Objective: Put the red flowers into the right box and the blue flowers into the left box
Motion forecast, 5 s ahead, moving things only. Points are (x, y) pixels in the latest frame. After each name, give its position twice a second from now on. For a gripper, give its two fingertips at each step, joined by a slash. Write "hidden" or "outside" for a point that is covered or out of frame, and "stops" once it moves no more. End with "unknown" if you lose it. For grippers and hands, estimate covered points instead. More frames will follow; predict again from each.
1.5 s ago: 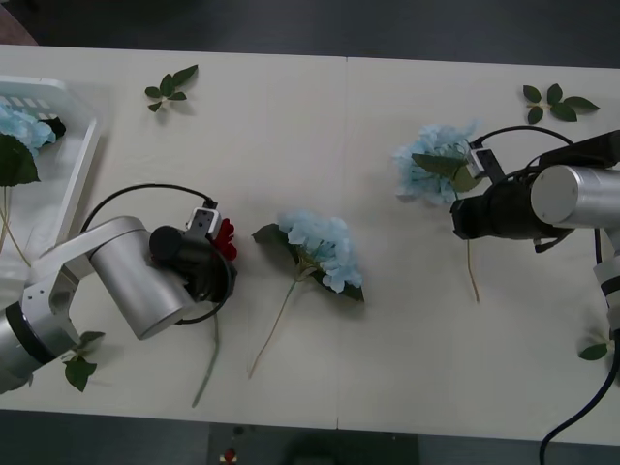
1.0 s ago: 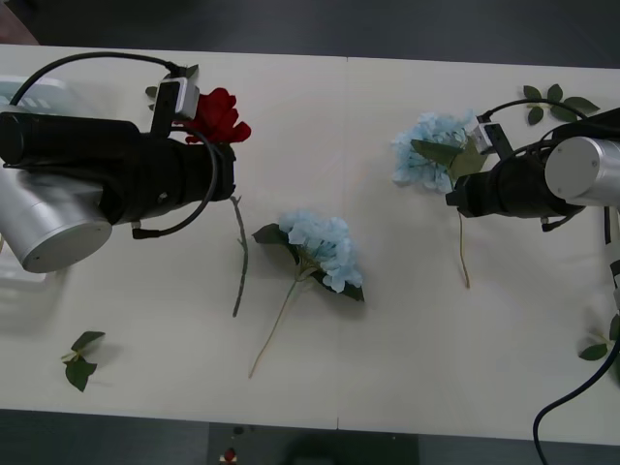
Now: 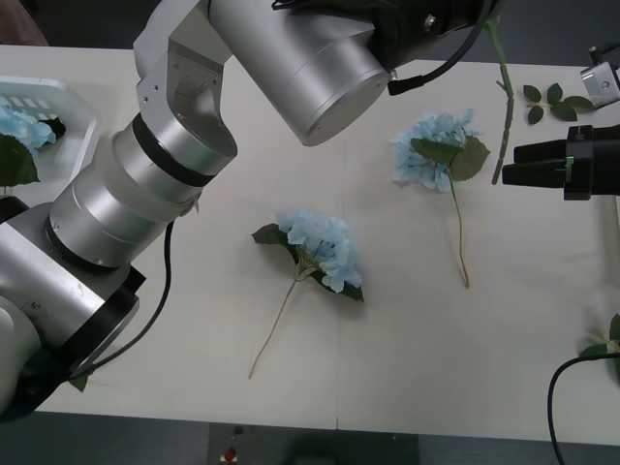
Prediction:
red rose: (502, 66) (518, 65) (534, 64) (539, 63) (529, 64) (525, 64) (519, 64) (531, 59) (556, 52) (581, 45) hidden
robot's left gripper: outside outside outside outside outside outside outside outside outside outside (334, 128)/(273, 130)
robot's right gripper: (504, 172)/(514, 155) (525, 157)/(512, 144) (523, 162)/(488, 148) (563, 201)/(543, 188) (579, 155)/(557, 145) (531, 97)/(514, 98) (505, 86)/(502, 87) (497, 85)/(497, 85) (498, 85)/(497, 85) (606, 122)/(606, 123) outside

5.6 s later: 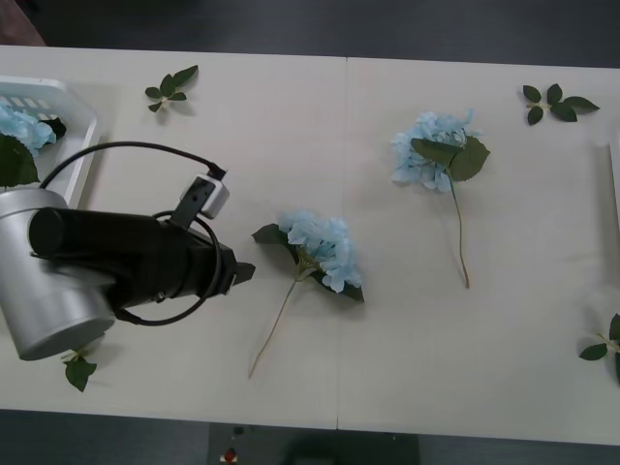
blue hydrangea: (306, 273) (306, 273) (306, 273) (306, 273) (306, 273) (273, 229) (76, 120) hidden (3, 205) (3, 209) (2, 215)
blue hydrangea: (444, 177) (444, 177) (444, 177) (444, 177) (444, 177) (444, 177) (444, 177) (437, 179) (428, 151) (411, 96) (389, 39)
robot's left gripper: (249, 272)/(200, 245) (287, 292)/(244, 263) (307, 300)/(267, 267) (315, 307)/(276, 275) (308, 291)/(294, 279) (281, 261)/(281, 260) (64, 125)/(64, 125) outside outside outside (127, 134)/(73, 138)
robot's right gripper: outside outside outside (554, 184)/(602, 183) (477, 207)/(522, 199) (430, 213)/(472, 204) (428, 209)/(457, 203) (443, 208)/(443, 208) (435, 196)/(435, 196) (416, 141)/(416, 141) (383, 71)/(383, 71)

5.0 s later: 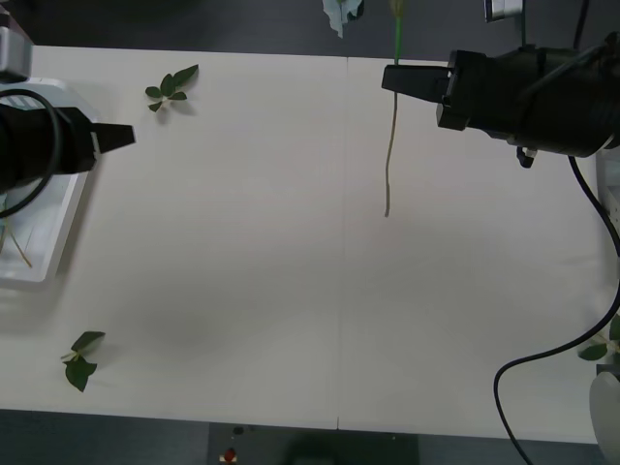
blue hydrangea: (389, 39) (371, 34) (359, 31) (359, 31) (345, 37) (235, 32) (101, 21) hidden hidden (10, 248) (10, 248)
robot's left gripper: (127, 134)/(73, 138) (272, 145)/(231, 158) (393, 151)/(340, 158) (382, 144)/(357, 146) (376, 146)/(375, 146) (330, 122)/(330, 122) (83, 91)/(82, 91) outside outside outside (2, 114)/outside
robot's right gripper: (383, 71)/(383, 71) (348, 56)/(348, 56) (348, 55)/(348, 55) (348, 55)/(348, 55) (347, 55)/(349, 55) (343, 54)/(353, 55) (346, 57)/(357, 58) (432, 118)/(444, 91) (531, 186)/(527, 132) (578, 204)/(572, 147) (611, 202)/(606, 143)

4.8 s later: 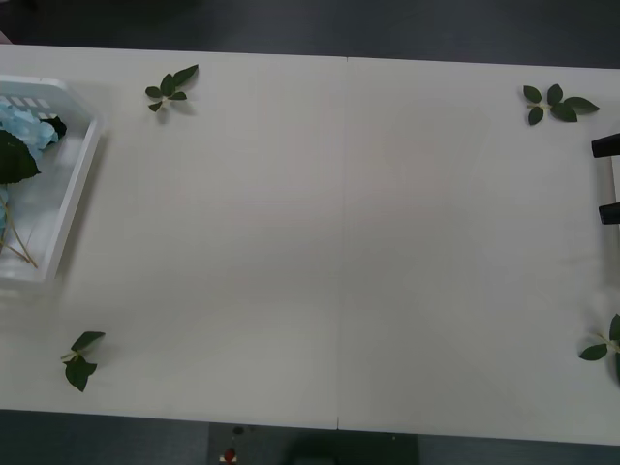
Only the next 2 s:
robot's left gripper: outside (46, 102)/(6, 127) (206, 158)/(164, 143) (271, 159)/(233, 123) (293, 185)/(264, 140)
robot's right gripper: (601, 209)/(594, 152) (612, 201)/(607, 143) stops

